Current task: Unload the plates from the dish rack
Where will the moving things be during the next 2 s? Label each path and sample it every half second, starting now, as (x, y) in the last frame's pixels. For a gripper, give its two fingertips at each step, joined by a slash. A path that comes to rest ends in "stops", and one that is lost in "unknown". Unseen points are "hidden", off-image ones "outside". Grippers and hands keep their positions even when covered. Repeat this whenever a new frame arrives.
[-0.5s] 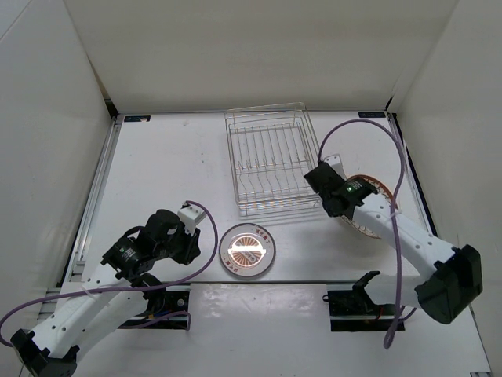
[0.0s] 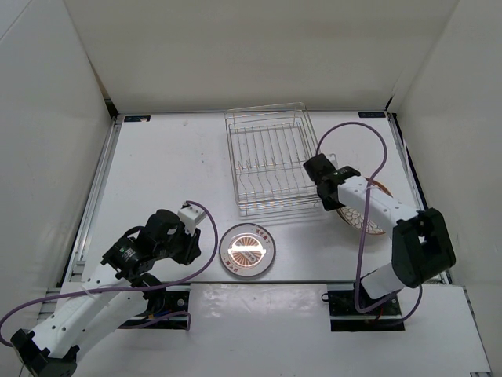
robot's left gripper: (195, 249)/(200, 252) (195, 249)/(202, 254) (186, 244)/(207, 257) (165, 242)/(191, 249) (159, 240)/(184, 247)
robot's right gripper: (341, 205)/(341, 205) (338, 193)/(358, 189) (330, 210)/(358, 206) (341, 236)/(369, 232) (348, 238)/(377, 233)

